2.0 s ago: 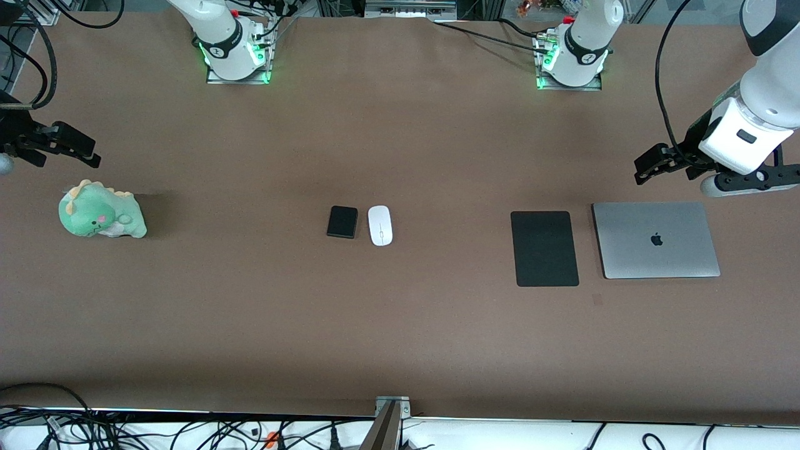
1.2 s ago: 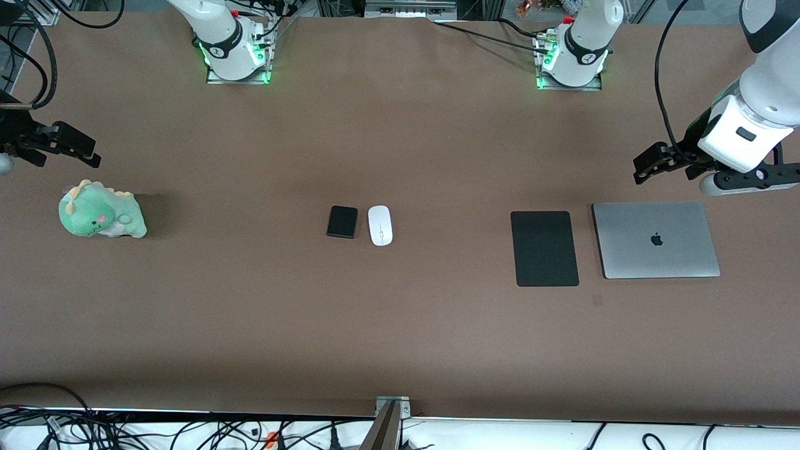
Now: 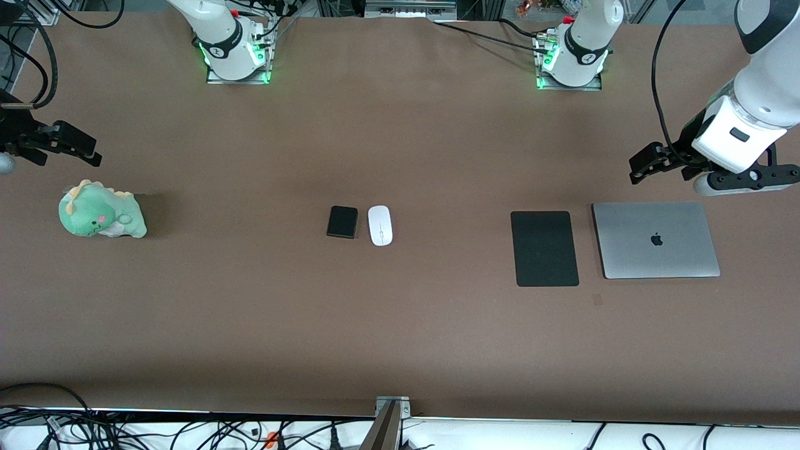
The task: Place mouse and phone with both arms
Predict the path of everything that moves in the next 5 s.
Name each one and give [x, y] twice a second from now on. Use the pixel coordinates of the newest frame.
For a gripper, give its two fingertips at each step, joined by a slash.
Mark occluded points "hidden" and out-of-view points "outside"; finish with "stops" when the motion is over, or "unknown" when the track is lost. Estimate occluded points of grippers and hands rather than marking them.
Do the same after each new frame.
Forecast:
robot's left gripper: [634, 179]/[681, 175] [634, 179]/[681, 175] [634, 179]/[681, 175] [634, 179]/[681, 175] [633, 180]/[680, 176] [633, 182]/[680, 178] [611, 198]/[655, 195] [525, 199]/[566, 199] [426, 226]/[461, 220] [379, 218]/[412, 210] [370, 219]/[401, 212]
robot's right gripper: [47, 161]/[97, 162] [47, 161]/[97, 162] [47, 161]/[97, 162] [47, 161]/[97, 162] [47, 161]/[97, 162] [55, 159]/[104, 160] [83, 171]/[130, 171] [90, 178]/[136, 177] stops

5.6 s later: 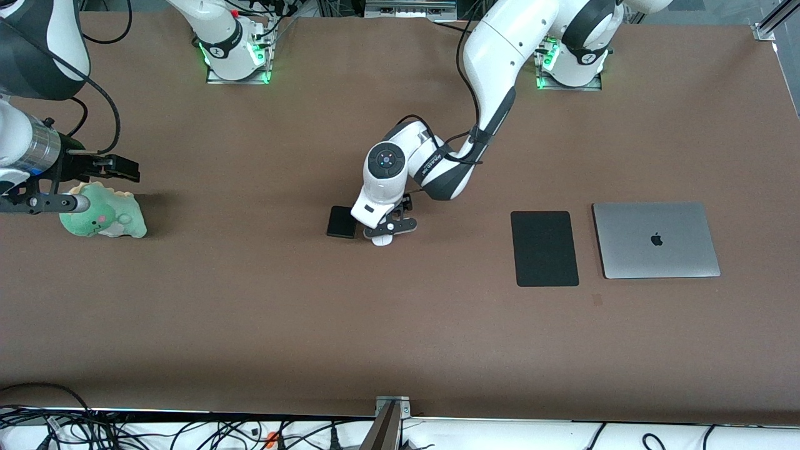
white computer mouse: [380, 225] [380, 225] [386, 231] [414, 243] [474, 263] [532, 253] [546, 243] stops
robot's left gripper: [365, 218]/[396, 212] [364, 220]/[394, 215] [370, 223]/[391, 219] [391, 246]/[412, 241] [458, 259]/[480, 255] [525, 248]/[546, 247] [532, 237]/[554, 236] [547, 239]/[580, 238] [588, 203]/[628, 200] [633, 149]/[681, 146] [633, 150]/[684, 149]
robot's right gripper: [90, 178]/[136, 178] [90, 178]/[136, 178] [90, 178]/[136, 178] [90, 178]/[136, 178] [93, 178]/[138, 178] [160, 193]/[201, 197] [260, 226]/[297, 231] [310, 230]/[344, 234] [326, 232]/[357, 235] [324, 227]/[355, 229] [328, 222]/[358, 224]

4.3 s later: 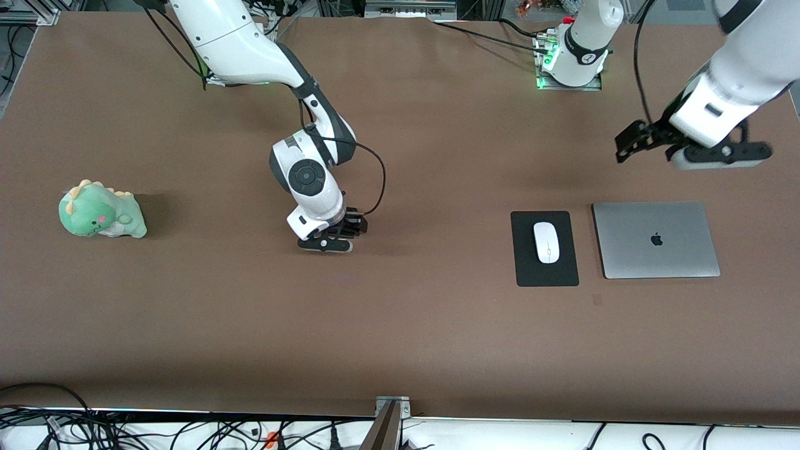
small black phone: [342, 221] [342, 221] [342, 221] [305, 228] [259, 234] [208, 230] [193, 228] [182, 228] stops
robot's left gripper: [620, 159]/[665, 157] [632, 150]/[682, 148] [640, 151]/[693, 150] [638, 159]/[691, 158] stops
robot's right gripper: [325, 230]/[356, 232] [327, 223]/[358, 225] [330, 220]/[355, 222] [311, 223]/[337, 224] [240, 237]/[269, 234] [189, 229]/[217, 227] [167, 221]/[195, 220] [164, 230]/[192, 229] [162, 230]/[195, 230] [162, 230]/[196, 229] [133, 210]/[171, 207]

